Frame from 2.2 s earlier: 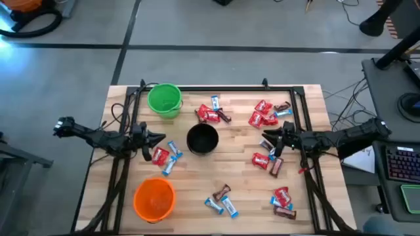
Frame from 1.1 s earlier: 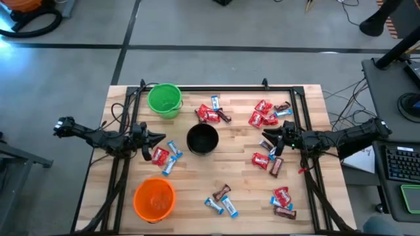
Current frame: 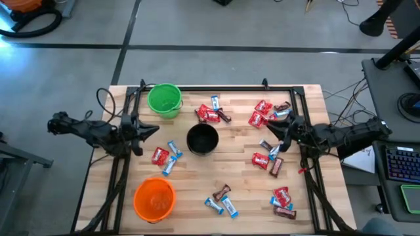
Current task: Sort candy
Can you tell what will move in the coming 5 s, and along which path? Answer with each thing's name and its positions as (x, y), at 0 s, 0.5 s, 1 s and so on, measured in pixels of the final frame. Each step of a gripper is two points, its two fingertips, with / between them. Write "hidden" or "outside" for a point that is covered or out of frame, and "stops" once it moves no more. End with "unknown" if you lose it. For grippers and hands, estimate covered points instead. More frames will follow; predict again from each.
robot's left gripper: (160, 128)/(160, 128) (165, 128)/(165, 128) (169, 130)/(170, 133) (180, 139)/(181, 145) (203, 154)/(205, 160) (220, 165)/(221, 171) (215, 174)/(217, 180) (216, 179)/(218, 185) (221, 184)/(223, 193) stops
robot's right gripper: (262, 127)/(263, 124) (266, 123)/(267, 119) (266, 122)/(267, 118) (266, 121)/(267, 118) (267, 118)/(269, 115) stops

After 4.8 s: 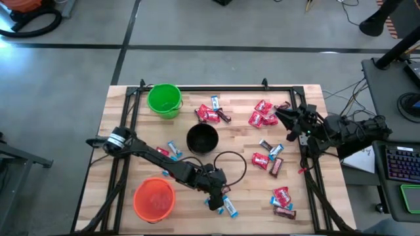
brown wrapped candy bar: (222, 192) (222, 192) (222, 192) (222, 192) (223, 192) (224, 192) (222, 186) (219, 171) (216, 156) (213, 146) (209, 136)
robot's left gripper: (221, 186)/(224, 194) (222, 186)/(224, 195) (220, 189)/(223, 197) (220, 188)/(223, 196) (221, 190)/(222, 193) (224, 194)/(224, 194) (220, 186)/(220, 186) (219, 171)/(219, 171) (214, 157)/(214, 157) (209, 141)/(209, 141) (204, 135)/(205, 136)

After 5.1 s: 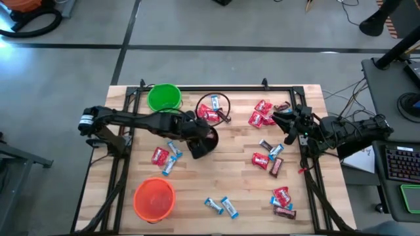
brown wrapped candy bar: (208, 134) (208, 142) (209, 147) stops
robot's right gripper: (265, 120)/(267, 117) (265, 120)/(267, 117) (265, 120)/(267, 117) (262, 126)/(263, 123) (255, 135)/(256, 132) (253, 139)/(255, 136) (258, 150)/(261, 145) (263, 160)/(266, 155) (267, 162)/(269, 157) (263, 165)/(265, 158) (259, 167)/(261, 160)

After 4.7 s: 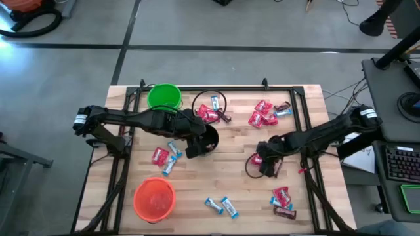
red wrapped candy: (261, 161) (261, 161) (261, 161) (261, 161) (259, 159) (245, 156) (238, 153) (231, 150) (226, 153) (220, 156) (220, 156)
robot's left gripper: (201, 133)/(202, 136) (201, 133)/(202, 136) (201, 133)/(201, 136) (200, 133)/(201, 136) (201, 133)/(201, 137) (205, 134)/(206, 138) (206, 136)/(207, 142) (213, 139)/(214, 146) (215, 144)/(215, 151) stops
robot's right gripper: (262, 166)/(264, 159) (260, 168)/(262, 161) (259, 164)/(259, 163) (261, 163)/(261, 163) (257, 161)/(257, 161) (245, 159)/(245, 159) (237, 155)/(237, 155) (232, 154)/(232, 153) (226, 157)/(226, 157) (221, 158)/(221, 158) (221, 159)/(221, 159)

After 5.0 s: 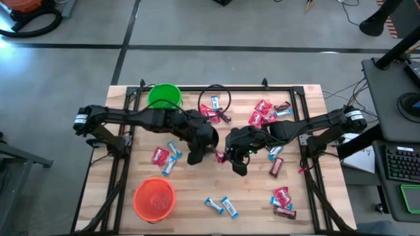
red wrapped candy: (220, 156) (220, 157) (220, 157) (219, 157) (219, 157) (220, 158) (219, 157) (218, 154) (205, 161) (191, 168) (177, 176)
robot's left gripper: (216, 145)/(215, 151) (216, 150)/(215, 156) (219, 153)/(218, 159) (219, 154)/(217, 158) (219, 156)/(219, 156) (219, 156)/(219, 156) (219, 156)/(219, 156) (217, 153)/(217, 153) (209, 156)/(209, 156) (192, 166)/(192, 167) (175, 174)/(175, 174)
robot's right gripper: (221, 159)/(221, 159) (220, 158)/(220, 158) (220, 158)/(220, 158) (220, 157)/(220, 157) (220, 156)/(220, 156) (220, 157)/(220, 155) (220, 160)/(220, 153) (222, 158)/(222, 151) (227, 154)/(227, 146) (227, 150)/(228, 143) (227, 150)/(228, 142)

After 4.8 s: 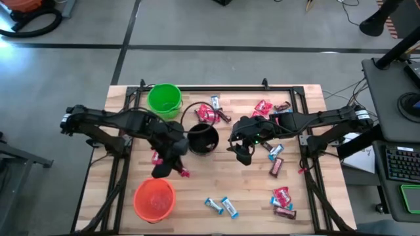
red wrapped candy: (183, 172) (167, 183) (152, 192) (145, 197) (157, 202) stops
robot's left gripper: (181, 171)/(181, 171) (164, 182)/(164, 182) (150, 191)/(150, 191) (139, 195)/(139, 197) (140, 195)/(139, 197) (146, 189)/(146, 192) (159, 177)/(158, 180) (169, 163)/(169, 166) stops
robot's right gripper: (227, 150)/(228, 142) (227, 150)/(228, 142) (227, 150)/(228, 142) (227, 150)/(228, 142) (227, 150)/(228, 142) (227, 150)/(228, 142) (228, 154)/(230, 147) (227, 167)/(230, 160) (225, 178)/(228, 171) (228, 188)/(231, 182) (229, 200)/(233, 194)

